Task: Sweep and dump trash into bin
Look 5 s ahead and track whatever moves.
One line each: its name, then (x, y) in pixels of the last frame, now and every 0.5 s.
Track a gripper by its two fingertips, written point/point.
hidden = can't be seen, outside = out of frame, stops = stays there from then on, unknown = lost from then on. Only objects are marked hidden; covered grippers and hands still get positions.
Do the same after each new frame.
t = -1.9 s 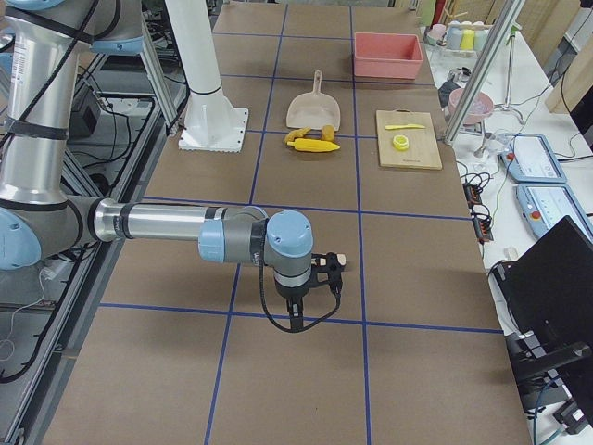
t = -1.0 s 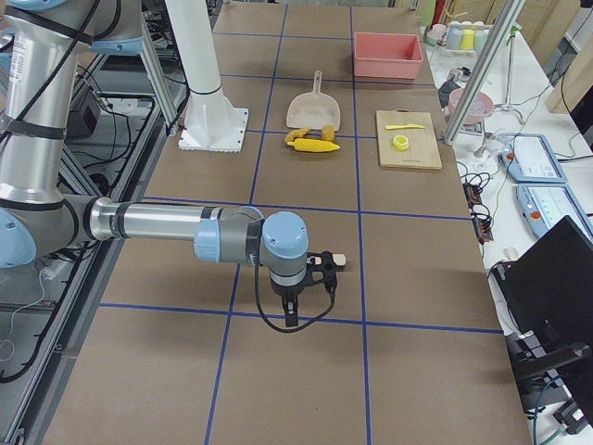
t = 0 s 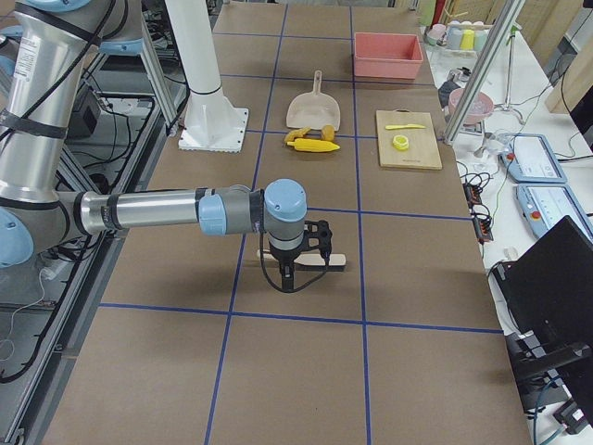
beige hand brush with black bristles: (304, 261) (304, 261) (304, 261) (304, 261) (304, 261) (304, 260) (304, 259) (299, 240) (292, 211) (283, 188) (275, 165)
robot's left gripper: outside (344, 9)/(337, 14) (354, 33)/(340, 36) (355, 43)/(338, 48) (352, 53)/(333, 56) (348, 59)/(328, 61) (338, 63)/(319, 62) (335, 70)/(316, 68) (328, 82)/(309, 82) (324, 84)/(305, 84) (326, 88)/(307, 89)
robot's right gripper: (285, 254)/(287, 284) (283, 245)/(283, 273) (282, 248)/(280, 274) (282, 245)/(280, 270) (278, 248)/(276, 272) (277, 250)/(276, 273) (278, 254)/(278, 264) (276, 242)/(276, 249) (266, 206)/(265, 212) (260, 173)/(259, 179) (243, 148)/(241, 154)

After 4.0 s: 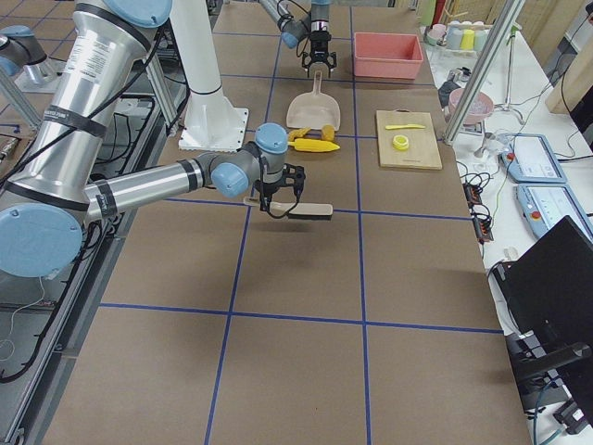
beige hand brush with black bristles: (291, 209) (283, 186) (275, 163) (272, 147) (279, 141) (285, 135) (290, 128) (293, 121) (297, 115) (297, 116) (298, 122)
yellow corn cob: (314, 146) (314, 146) (314, 146) (315, 145) (316, 143) (317, 141) (319, 139) stops
brown potato: (328, 133) (328, 133) (328, 133) (328, 133) (329, 133) (330, 132) (332, 131) (336, 129) stops
tan ginger root: (296, 134) (296, 134) (296, 134) (297, 134) (298, 133) (299, 131) (299, 129) (299, 127) (298, 124) stops
robot's left gripper: (327, 82)/(308, 82) (324, 84)/(305, 85) (326, 88)/(307, 89) (325, 95)/(307, 95) (322, 99)/(303, 98) stops
robot's right gripper: (265, 203)/(265, 209) (259, 170)/(257, 176) (243, 146)/(241, 152) (245, 134)/(243, 139) (253, 131)/(251, 135) (263, 125)/(261, 130) (272, 119)/(270, 123) (277, 113)/(275, 117) (279, 104)/(277, 108) (277, 104)/(275, 108) (276, 111)/(274, 115)

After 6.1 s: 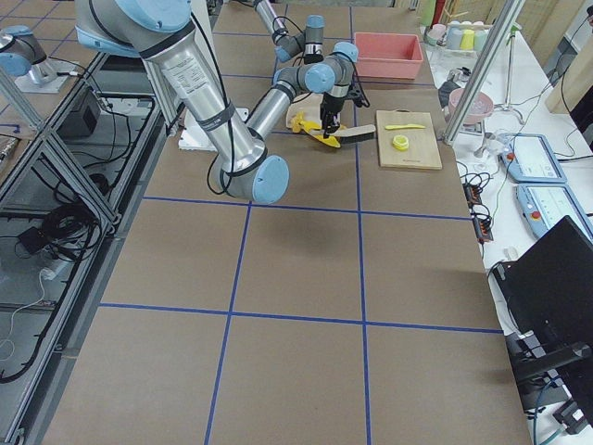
beige hand brush with black bristles: (346, 135) (344, 135) (342, 135) (337, 132) (332, 127) (326, 121) (321, 121) (316, 127) (310, 134) (306, 131) (303, 121)
brown potato: (337, 131) (336, 129) (335, 128) (331, 123) hidden hidden hidden hidden (322, 120) (323, 117) (324, 114)
robot's right gripper: (322, 134)/(324, 139) (327, 139)/(330, 143) (324, 142)/(327, 146) (318, 140)/(322, 143) (310, 133)/(314, 137) (305, 126)/(309, 130) (305, 125)/(308, 129) (305, 131)/(307, 135) (293, 134)/(294, 138) (281, 125)/(281, 129) (281, 114)/(280, 119)

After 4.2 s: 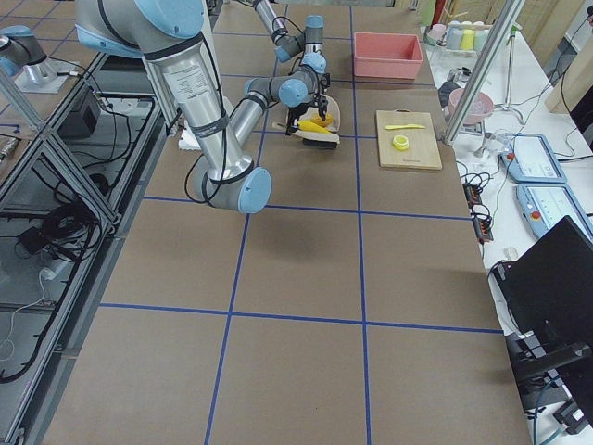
beige hand brush with black bristles: (309, 136) (305, 127) (301, 118) (298, 110) (298, 117) (287, 122) (279, 125) (287, 122) (295, 125) (306, 145) (312, 180)
yellow corn cob: (316, 129) (319, 125) (322, 122) stops
robot's right gripper: (287, 131)/(287, 136) (281, 120)/(280, 125) (280, 111)/(279, 115) (279, 103)/(278, 108) (277, 111)/(276, 115) (264, 120)/(264, 124) (256, 117)/(256, 122) (263, 110)/(263, 115) (274, 116)/(274, 121) (283, 136)/(282, 141) (290, 170)/(289, 175)

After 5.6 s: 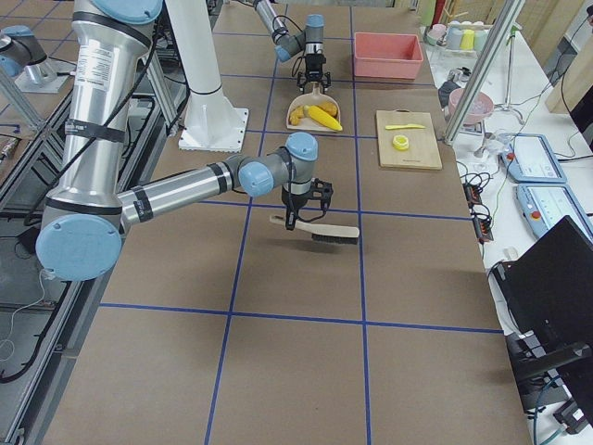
beige hand brush with black bristles: (318, 230) (310, 244) (302, 257) (299, 263) (297, 266) (296, 266) (292, 267) (288, 268) stops
beige dustpan: (314, 108) (314, 107) (315, 107) (316, 104) (317, 101) (332, 88) (351, 72) (370, 56) (376, 42) (375, 32) (373, 27)
yellow corn cob: (322, 117) (323, 117) (323, 117) (325, 113) (327, 109) (342, 93) (361, 75) (379, 57) (389, 41) hidden hidden
brown potato: (326, 109) (327, 109) (327, 109) (328, 105) (330, 100) (344, 85) (361, 69) (377, 52) hidden hidden hidden
tan ginger root: (297, 115) (298, 115) (298, 116) (299, 114) (299, 110) (317, 97) (342, 79) (367, 61) (389, 49) (394, 43) (391, 44)
robot's left gripper: (321, 101)/(303, 101) (321, 102)/(303, 102) (316, 104)/(308, 104) (315, 103)/(309, 103) (317, 97)/(311, 98) (331, 86)/(324, 86) (343, 72)/(337, 73) (354, 57)/(349, 58) (358, 44)/(356, 44) (355, 33)/(355, 32) (350, 31)/(352, 28)
robot's right gripper: (291, 223)/(290, 229) (279, 242)/(278, 249) (273, 252)/(272, 260) (272, 256)/(271, 263) (272, 258)/(270, 265) (271, 259)/(270, 267) (271, 260)/(269, 268) (271, 255)/(268, 272) (270, 250)/(264, 276) (263, 261)/(257, 290) (279, 268)/(274, 299)

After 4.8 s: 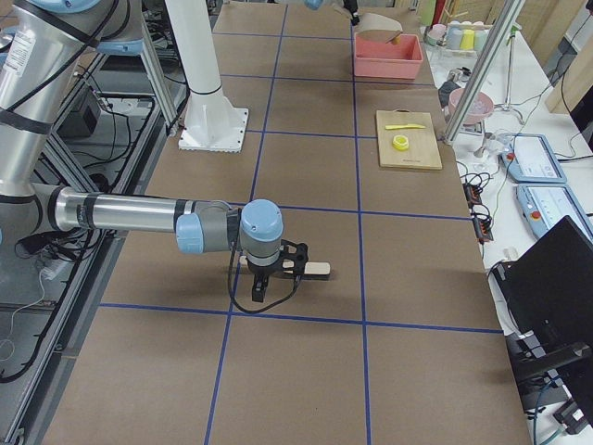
beige dustpan: (374, 27) (371, 27) (369, 25) (368, 24) (363, 30) (355, 45) (340, 69) (321, 89) (316, 99) (318, 103) (317, 105)
tan ginger root: (396, 40) (386, 48) (379, 55) hidden hidden hidden hidden hidden hidden hidden hidden
robot's left gripper: (353, 31)/(355, 29) (347, 30)/(350, 28) (346, 26)/(349, 23) (347, 22)/(349, 20) (346, 29)/(343, 28) (346, 43)/(340, 44) (339, 66)/(332, 67) (324, 85)/(317, 85) (321, 93)/(315, 93) stops
robot's right gripper: (268, 265)/(262, 296) (283, 273)/(278, 305) (281, 281)/(275, 314) stops

